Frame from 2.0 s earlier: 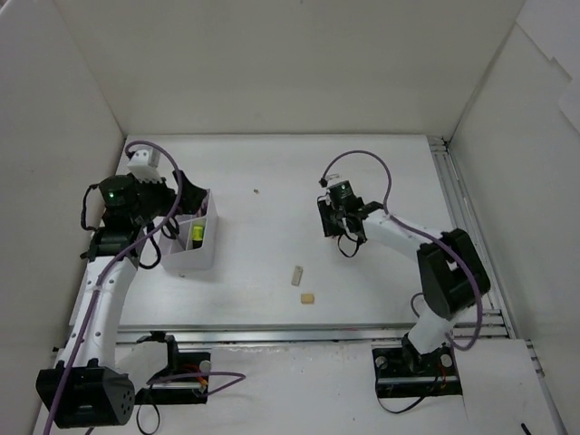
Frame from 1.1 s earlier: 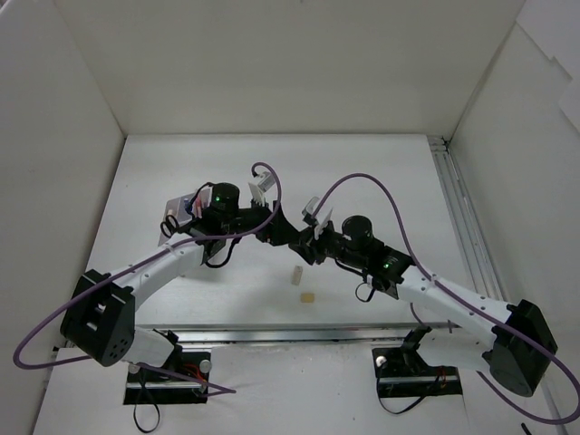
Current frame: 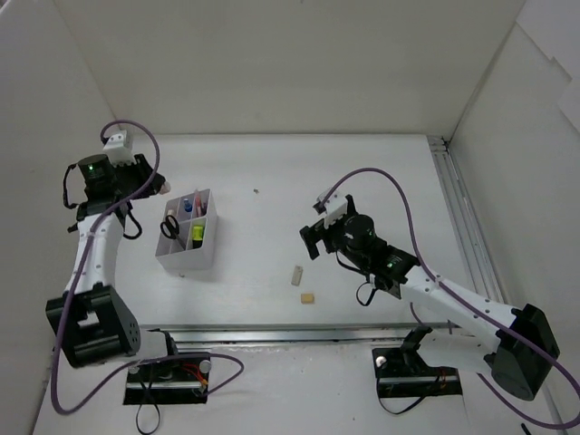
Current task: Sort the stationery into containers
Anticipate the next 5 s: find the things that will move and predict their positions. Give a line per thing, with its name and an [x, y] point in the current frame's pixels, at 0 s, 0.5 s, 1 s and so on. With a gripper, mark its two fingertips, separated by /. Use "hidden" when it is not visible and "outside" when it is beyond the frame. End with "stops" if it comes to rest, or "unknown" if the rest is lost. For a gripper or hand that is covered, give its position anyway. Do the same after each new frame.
pink eraser: [162, 187] [168, 205] [169, 209] [169, 209] [169, 209] [169, 209] [169, 209] [169, 209] [169, 209] hidden [169, 209]
robot's left gripper: [159, 179]/[164, 178] [167, 198]/[172, 198] [160, 204]/[184, 201] [143, 182]/[173, 181] [233, 216]/[260, 226] [285, 256]/[311, 267] [297, 270]/[300, 271] [293, 274]/[304, 278] [298, 277]/[299, 278] [200, 211]/[202, 210] [142, 236]/[144, 235]
robot's right gripper: [302, 235]/[329, 215] [311, 242]/[337, 222] [313, 243]/[339, 223] [309, 249]/[335, 232] [334, 261]/[364, 256] [359, 257]/[390, 262] [367, 260]/[400, 267] [370, 259]/[402, 267] [370, 259]/[403, 266] [373, 254]/[407, 260] [370, 253]/[404, 256]

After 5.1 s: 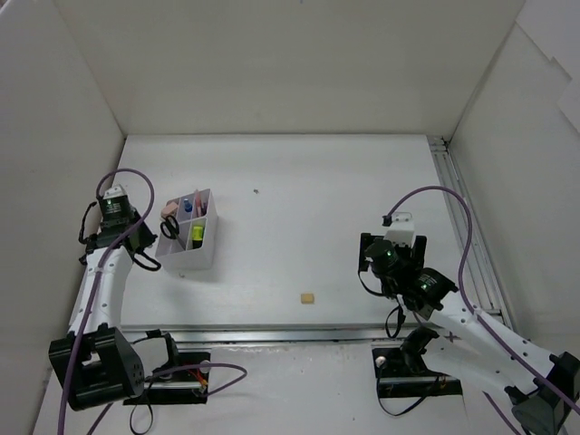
small yellow eraser: [307, 298] [307, 298] [307, 298] [307, 298] [307, 298] hidden hidden hidden hidden hidden [169, 245]
robot's left gripper: [148, 239]/[149, 238] [160, 244]/[170, 239] [145, 235]/[174, 220] [263, 230]/[288, 250] [300, 271]/[311, 299] [305, 285]/[313, 311] [309, 294]/[311, 298] [245, 220]/[249, 222] [154, 227]/[157, 225] [159, 239]/[163, 237] [156, 238]/[174, 231]
robot's right gripper: [369, 253]/[404, 255] [368, 253]/[402, 255] [363, 254]/[397, 256] [355, 249]/[387, 253] [368, 246]/[400, 253] [370, 249]/[402, 256] [370, 250]/[403, 257] [375, 249]/[408, 256] stops

